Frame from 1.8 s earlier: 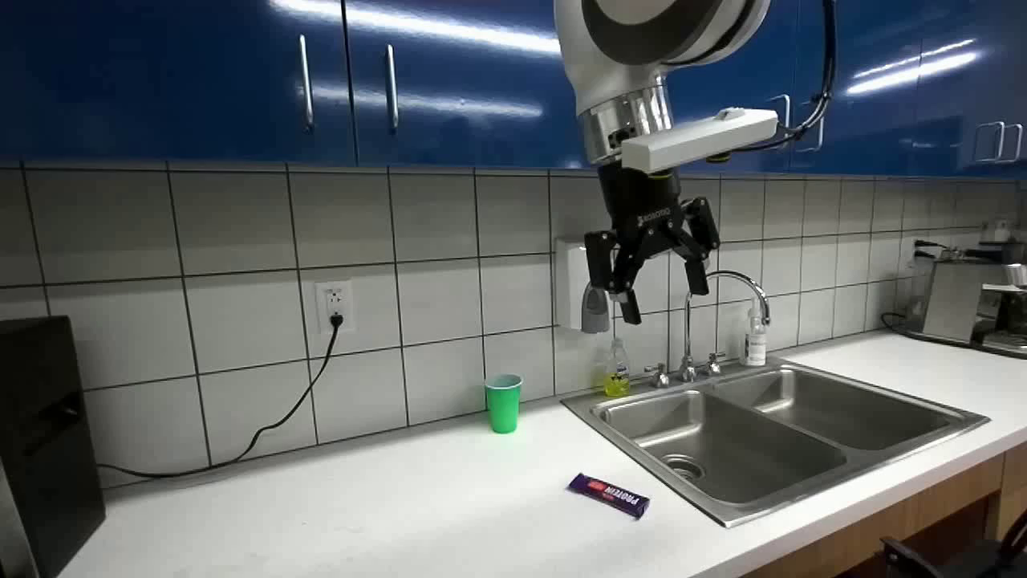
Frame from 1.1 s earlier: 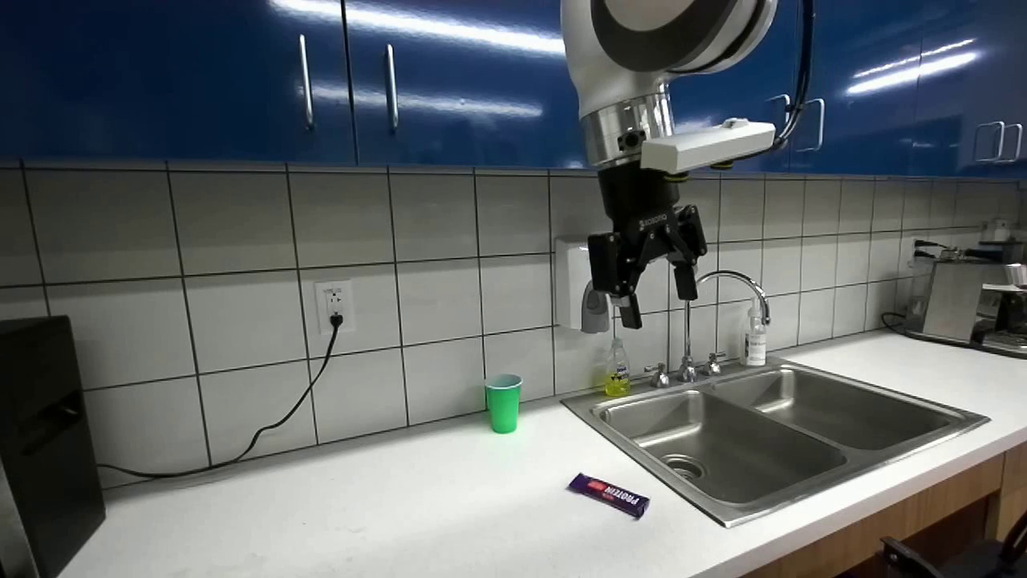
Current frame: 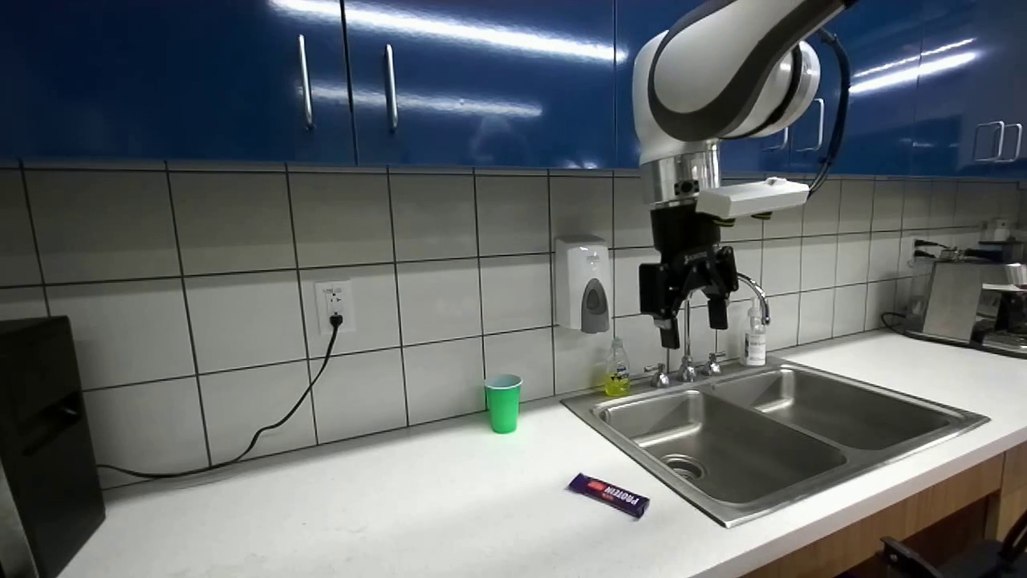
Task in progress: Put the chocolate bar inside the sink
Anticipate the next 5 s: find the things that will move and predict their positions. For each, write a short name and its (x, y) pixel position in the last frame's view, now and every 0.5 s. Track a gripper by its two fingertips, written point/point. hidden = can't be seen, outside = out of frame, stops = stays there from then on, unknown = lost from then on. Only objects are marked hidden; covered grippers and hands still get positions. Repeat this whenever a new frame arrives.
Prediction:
gripper: (714, 327)/(673, 346) (713, 361)/(676, 381) (691, 409)/(657, 431) (674, 432)/(642, 456) (664, 453)/(635, 477) (664, 453)/(634, 477) (659, 455)/(636, 482) (655, 461)/(633, 488) (650, 468)/(627, 496) (645, 472)/(622, 500) (641, 472)/(618, 499)

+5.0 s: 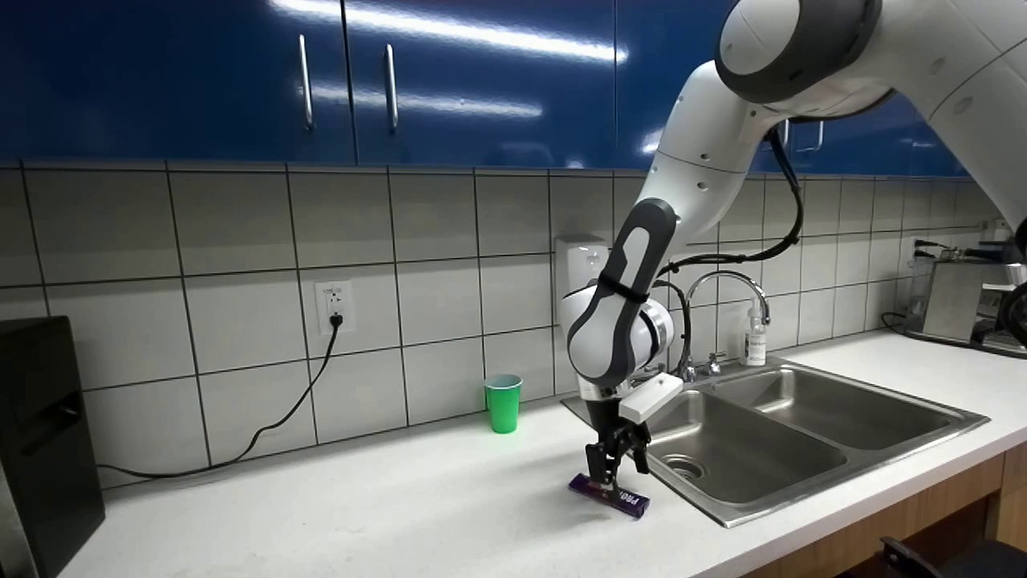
purple chocolate bar: (608, 496) (608, 496) (610, 495) (611, 493) (611, 493) (604, 474) (607, 457) (631, 445) (671, 437) (708, 427) (713, 418)
gripper: (641, 472)/(618, 499) (639, 473)/(616, 500) (638, 476)/(616, 501) (633, 492)/(624, 503) (633, 492)/(624, 502) (625, 479)/(616, 489) (625, 461)/(615, 470) (649, 447)/(637, 457) (692, 441)/(679, 449) (735, 433)/(720, 440) (756, 414)/(742, 420)

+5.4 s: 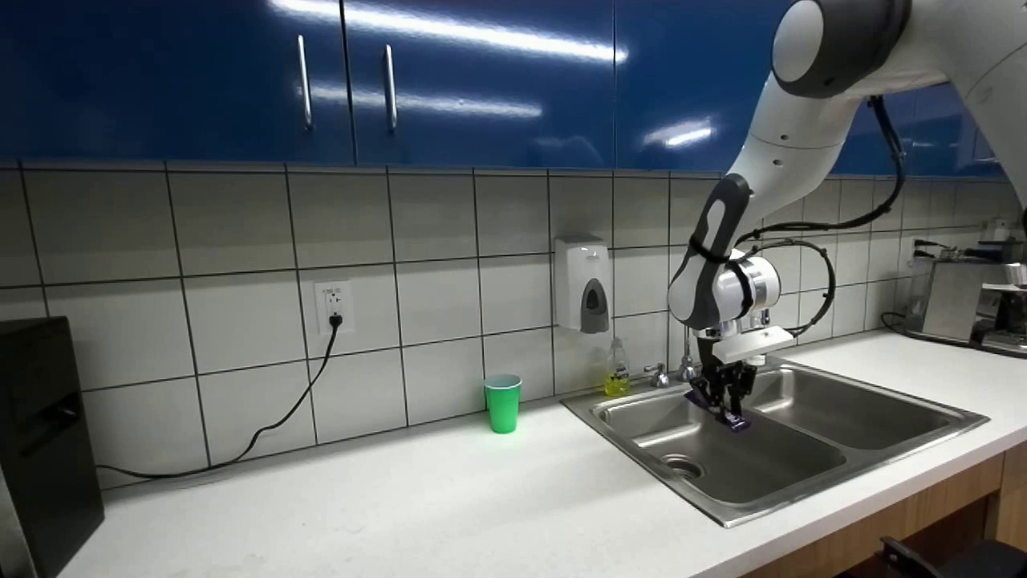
purple chocolate bar: (717, 411) (701, 438) (701, 459) (708, 474) (713, 485) (715, 491) stops
gripper: (736, 416)/(724, 421) (718, 444)/(705, 449) (720, 465)/(708, 471) (728, 478)/(715, 484) (735, 491)/(723, 496) (736, 497)/(723, 503) (734, 503)/(722, 509) (740, 495)/(712, 509) (735, 479)/(703, 494) (733, 461)/(701, 476) (741, 443)/(707, 457)

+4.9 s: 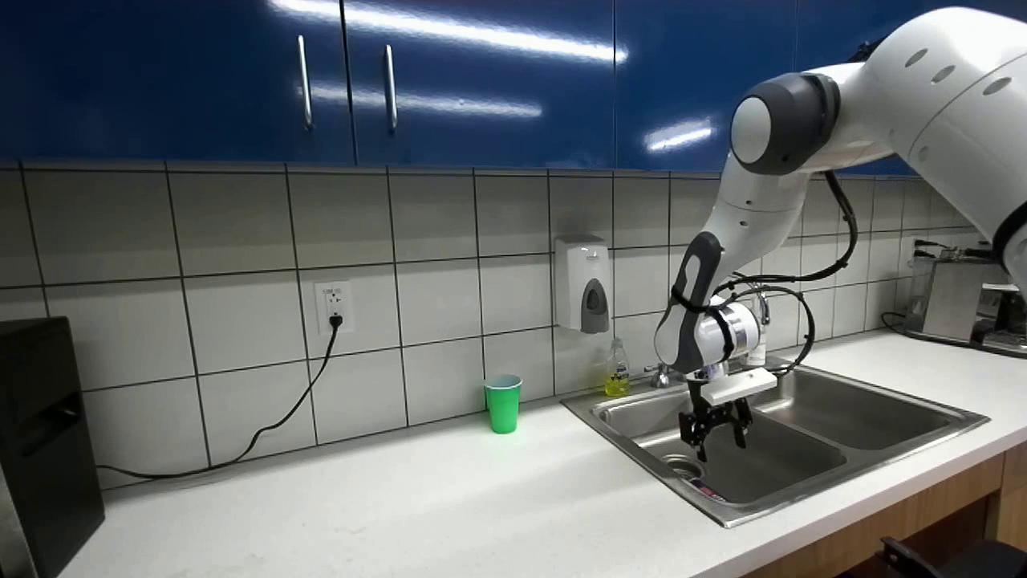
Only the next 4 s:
gripper: (739, 446)/(706, 460) (743, 428)/(708, 443) (733, 423)/(699, 440) (698, 435)/(667, 457) (653, 453)/(625, 481) (633, 467)/(600, 498) (633, 476)/(595, 506) stops

